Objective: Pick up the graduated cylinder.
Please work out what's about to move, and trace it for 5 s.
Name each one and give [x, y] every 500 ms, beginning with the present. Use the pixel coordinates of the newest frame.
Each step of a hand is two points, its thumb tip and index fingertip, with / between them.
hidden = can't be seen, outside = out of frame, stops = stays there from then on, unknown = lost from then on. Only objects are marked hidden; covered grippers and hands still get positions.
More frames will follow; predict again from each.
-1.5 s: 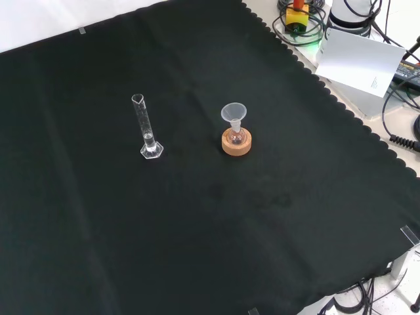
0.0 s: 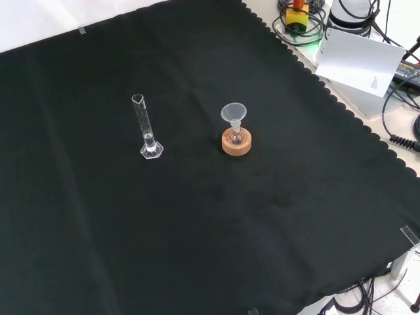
five-fingered robot hand: outside [192, 18]/[148, 3] [178, 56]/[132, 43] [168, 77]/[123, 68] [159, 98]/[113, 92] [158, 107]/[114, 104] [160, 113]/[117, 112] [161, 119]/[120, 120] [160, 121]/[121, 123] [158, 123]/[121, 126] [157, 126]/[120, 129]

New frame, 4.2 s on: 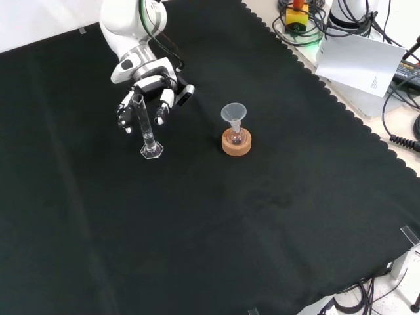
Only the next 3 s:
five-fingered robot hand: [159, 122]/[121, 124] [157, 124]/[121, 127] [156, 127]/[120, 130] [157, 130]/[123, 135] [155, 128]/[128, 132] [152, 127]/[135, 131] [152, 127]/[135, 130]

